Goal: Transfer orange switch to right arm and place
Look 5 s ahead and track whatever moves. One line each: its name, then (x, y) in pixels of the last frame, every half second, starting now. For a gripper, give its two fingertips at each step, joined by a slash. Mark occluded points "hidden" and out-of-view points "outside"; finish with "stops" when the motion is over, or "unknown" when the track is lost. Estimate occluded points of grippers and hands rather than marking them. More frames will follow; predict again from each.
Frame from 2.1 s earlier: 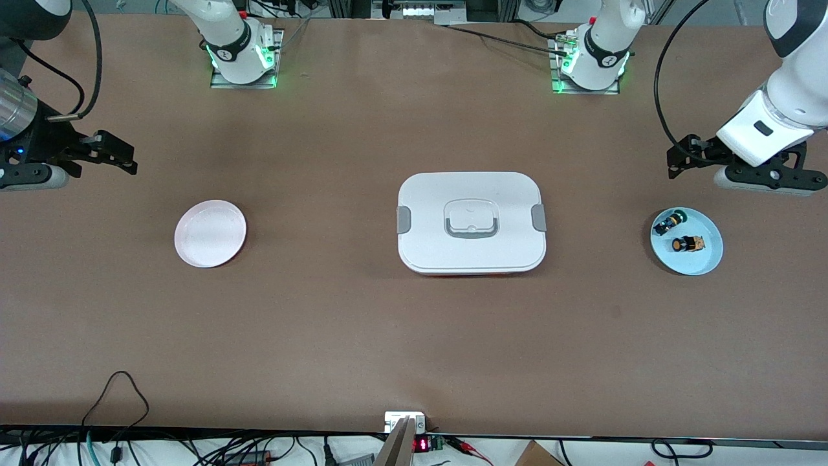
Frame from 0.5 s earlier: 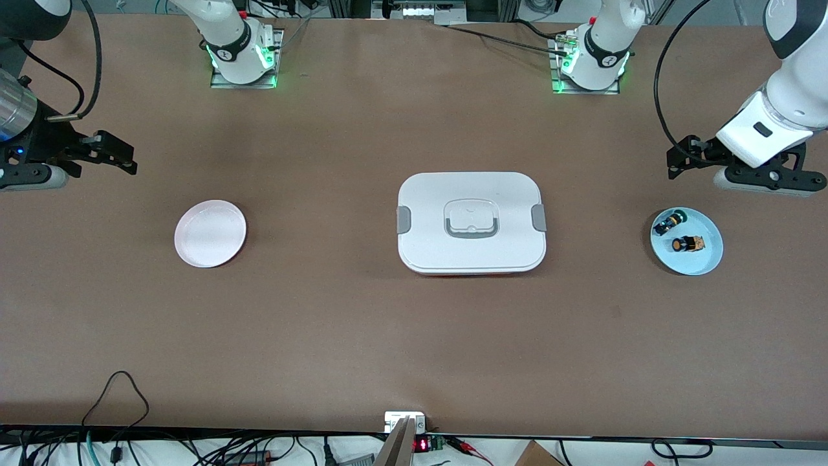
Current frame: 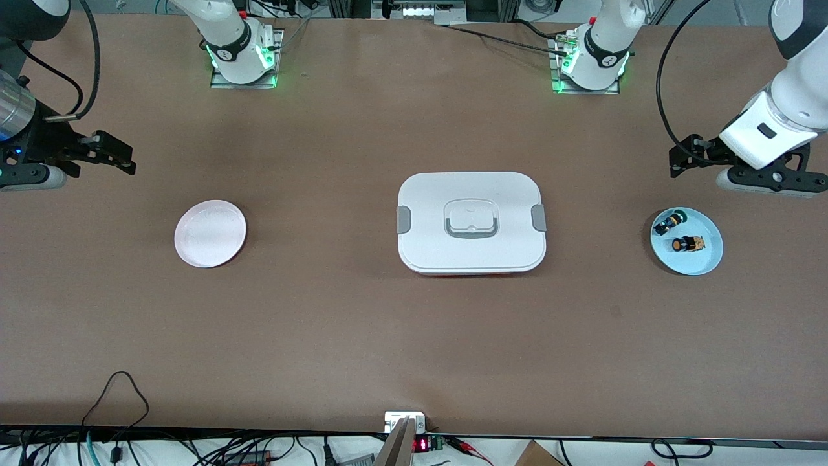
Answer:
orange and black switch: (688, 243) (688, 243) (688, 243) (688, 243) (688, 243) (688, 243) (688, 243) (688, 243) (683, 237) (643, 218) (598, 199)
robot's left gripper: (673, 174)/(725, 179) (670, 200)/(718, 204) (707, 221)/(750, 218) (699, 236)/(735, 235) (683, 246)/(716, 245) (677, 245)/(710, 245) (673, 243)/(703, 243) (672, 244)/(696, 244) (679, 234)/(703, 238) (645, 212)/(658, 224) (590, 185)/(590, 206)
robot's right gripper: (81, 173)/(132, 171) (81, 174)/(132, 171) (82, 174)/(132, 172) (82, 174)/(133, 172) (83, 174)/(133, 172) (83, 174)/(134, 172) (83, 174)/(134, 172) (86, 174)/(137, 171) (86, 174)/(137, 171) (128, 179)/(173, 173) (190, 185)/(223, 176)

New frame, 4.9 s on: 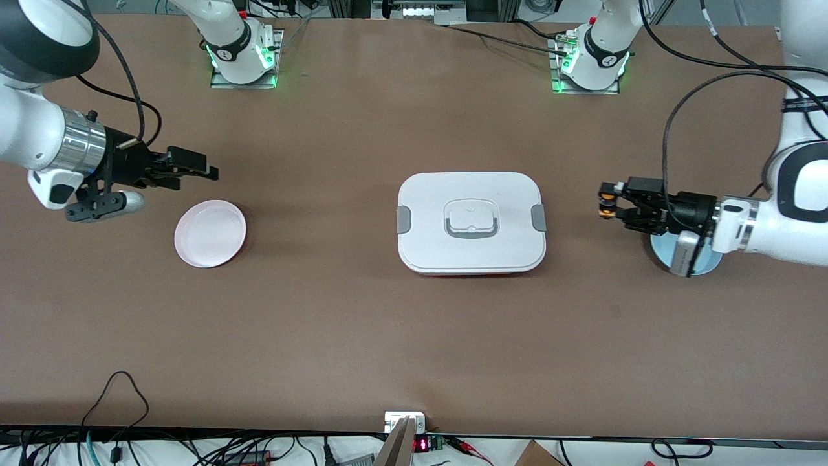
orange and black switch: (608, 201) (519, 190) (415, 190) (354, 176) stops
robot's left gripper: (598, 188)/(599, 208) (514, 171)/(506, 206) (410, 171)/(406, 211) (345, 159)/(346, 197) (345, 161)/(348, 200) (345, 161)/(348, 200) (345, 161)/(348, 200) (345, 161)/(348, 200) (345, 161)/(347, 200) (348, 153)/(351, 204) (349, 152)/(352, 204)
robot's right gripper: (182, 185)/(217, 176) (244, 182)/(255, 172) (279, 179)/(271, 181) (302, 169)/(294, 171) (325, 164)/(320, 167) (349, 171)/(345, 177) (353, 177)/(348, 183) (363, 179)/(360, 183) stops

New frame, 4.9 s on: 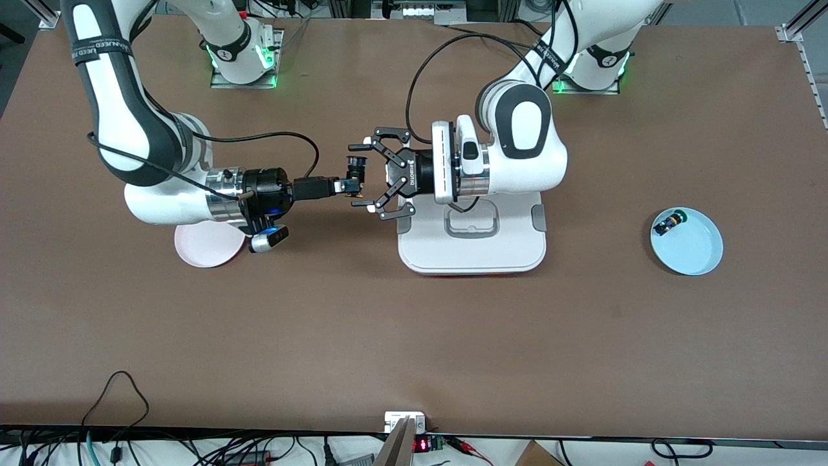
orange and black switch: (356, 176) (345, 170) (333, 165) (319, 160) (291, 162) (248, 174) (217, 194) hidden hidden hidden (212, 225)
robot's left gripper: (349, 152)/(352, 204) (351, 149)/(354, 201) (370, 141)/(369, 194) (419, 131)/(416, 180) (479, 134)/(480, 178) (565, 126)/(584, 164) (616, 145)/(664, 166) (688, 165)/(742, 169) (680, 165)/(733, 168) stops
robot's right gripper: (363, 183)/(361, 185) (361, 181)/(360, 182) (342, 176)/(342, 175) (326, 167)/(330, 163) (294, 172)/(302, 162) (247, 193)/(255, 178) (211, 221)/(217, 205) (200, 232)/(203, 217) (208, 231)/(211, 217) stops

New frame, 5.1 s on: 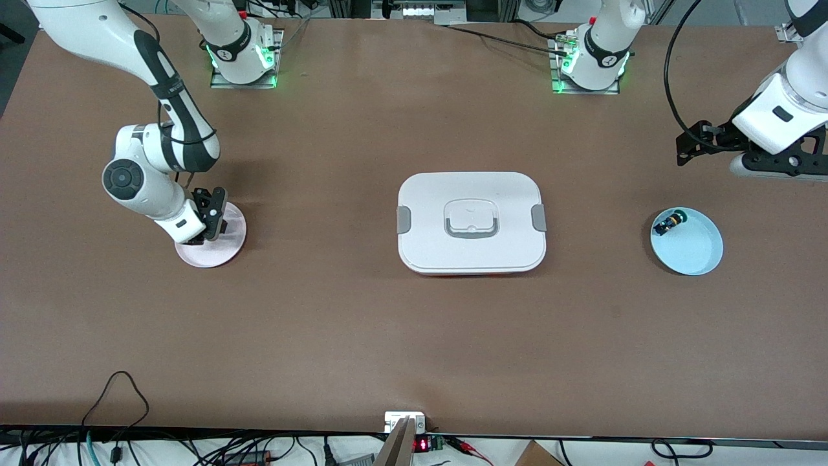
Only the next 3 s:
robot's right gripper: (207, 237)/(212, 217) (189, 243)/(209, 212) (189, 212)/(222, 195) (161, 192)/(204, 181) (90, 197)/(138, 194) (84, 172)/(134, 170) (80, 161)/(130, 160)

